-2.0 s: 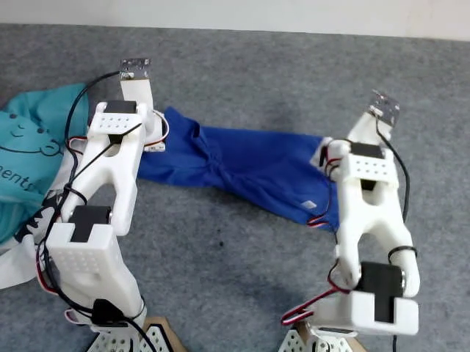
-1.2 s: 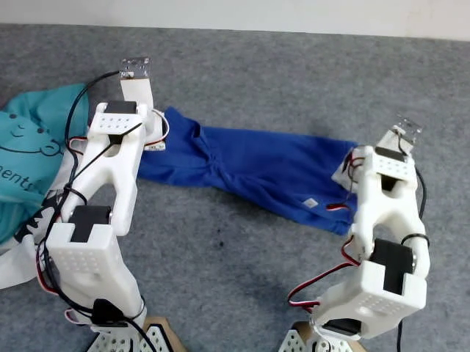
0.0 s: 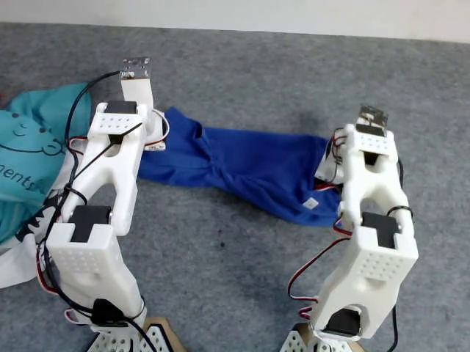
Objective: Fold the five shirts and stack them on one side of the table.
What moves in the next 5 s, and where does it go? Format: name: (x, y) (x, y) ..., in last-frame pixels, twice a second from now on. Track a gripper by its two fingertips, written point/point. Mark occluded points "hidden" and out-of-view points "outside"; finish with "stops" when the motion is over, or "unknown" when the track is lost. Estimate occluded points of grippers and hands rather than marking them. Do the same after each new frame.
blue shirt: (251, 168) (281, 170) (321, 172) (303, 167) (269, 160) (268, 163) stops
left gripper: (135, 155)/(144, 155) (134, 155)/(143, 155) (129, 155)/(138, 154) (126, 155)/(135, 154) stops
right gripper: (345, 188)/(336, 186) (391, 189)/(385, 185) (440, 181)/(434, 176) (376, 155)/(369, 152) (284, 126)/(276, 126) (236, 150)/(226, 152) (239, 132)/(211, 129) (256, 141)/(236, 140) (272, 163)/(261, 164) (270, 163)/(261, 164) (243, 170)/(234, 171)

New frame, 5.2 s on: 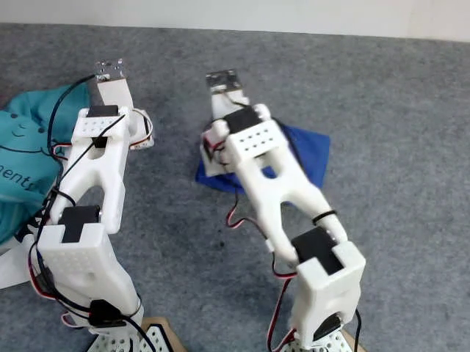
blue shirt: (265, 162) (265, 162) (265, 162) (265, 162) (300, 164) (344, 166) (406, 199) (463, 251) (467, 270) stops
right gripper: (233, 172)/(223, 175) (227, 184)/(218, 187) (313, 164)/(290, 158) (327, 167)/(304, 161) (359, 171)/(342, 166) (401, 175)/(391, 169) outside outside outside outside outside

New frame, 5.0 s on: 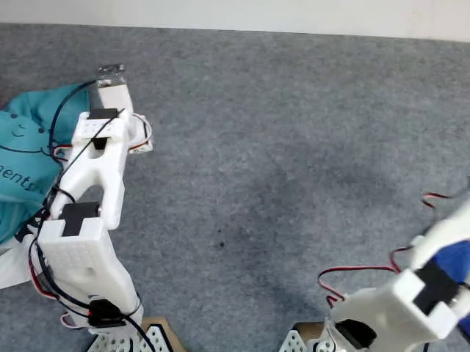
teal printed shirt: (26, 153) (26, 153) (26, 153) (26, 153) (26, 152) (26, 152) (26, 152) (26, 152) (54, 154) (101, 157) (148, 160)
left gripper: (123, 158)/(131, 156) (35, 158)/(46, 154) (0, 189)/(10, 182) outside outside outside outside outside outside outside (197, 175)/(206, 177)
right gripper: outside (402, 163)/(369, 147) (376, 197)/(338, 176) (352, 187)/(313, 170) (338, 185)/(299, 171) (334, 186)/(294, 173) (331, 188)/(292, 177) (327, 191)/(289, 181) (328, 194)/(291, 183) (331, 197)/(297, 183) (335, 199)/(303, 183)

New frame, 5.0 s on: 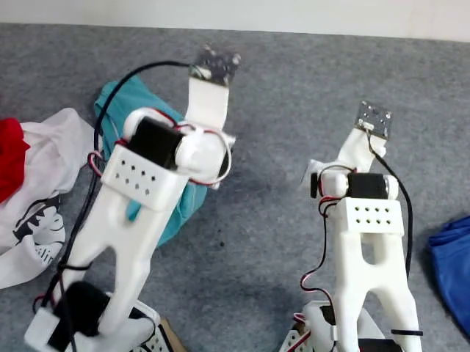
teal printed shirt: (148, 160) (148, 165) (147, 171) (149, 176) (162, 185) (167, 189) stops
left gripper: (197, 175)/(206, 177) (184, 209)/(205, 214) (171, 244)/(204, 251) (160, 243)/(175, 251) (159, 229)/(191, 228) (159, 228)/(197, 219) (158, 229)/(193, 230) (156, 230)/(187, 240) (156, 233)/(179, 246) (157, 235)/(175, 247) (158, 230)/(183, 240)

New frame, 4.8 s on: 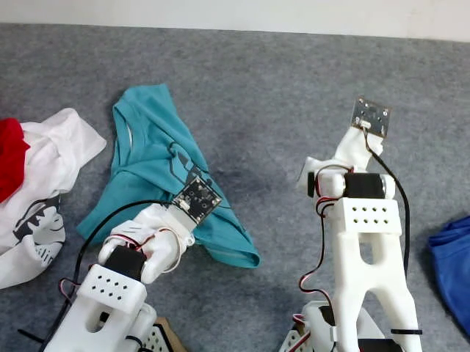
teal printed shirt: (167, 189) (167, 189) (167, 189) (167, 190) (166, 190) (161, 188) (156, 186) stops
left gripper: (158, 235)/(173, 246) (158, 224)/(197, 232) (164, 227)/(193, 233) (171, 229)/(188, 235) (170, 230)/(180, 233) (139, 219)/(153, 220) (107, 209)/(126, 206) (83, 203)/(105, 197) (87, 210)/(109, 205) (85, 209)/(105, 206) (78, 208)/(90, 206)
right gripper: (333, 198)/(300, 183) (333, 198)/(300, 183) (333, 198)/(300, 183) (333, 198)/(300, 183) (326, 194)/(293, 179) (294, 173)/(261, 163) (262, 153)/(230, 147) (225, 134)/(193, 132) (173, 126)/(146, 128) (154, 135)/(135, 141) (162, 126)/(154, 129)

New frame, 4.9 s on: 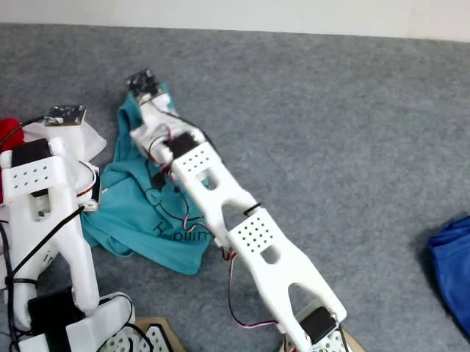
teal printed shirt: (153, 186) (184, 159) (212, 144) (226, 147) (229, 150) stops
left gripper: (78, 208)/(90, 207) (81, 191)/(91, 188) (84, 169)/(94, 164) (86, 150)/(95, 143) (89, 153)/(108, 133) (113, 175)/(148, 152) (166, 211)/(203, 207) (185, 219)/(212, 221) (195, 219)/(211, 222) (202, 216)/(212, 219) (203, 214)/(212, 217)
right gripper: (153, 133)/(145, 137) (249, 94)/(240, 95) (326, 85)/(310, 81) (369, 97)/(342, 87) (371, 102)/(339, 95) (381, 111)/(351, 104) (378, 143)/(350, 137) (372, 162)/(345, 156) (367, 172)/(341, 166) (364, 174)/(337, 168) (360, 175)/(333, 169)

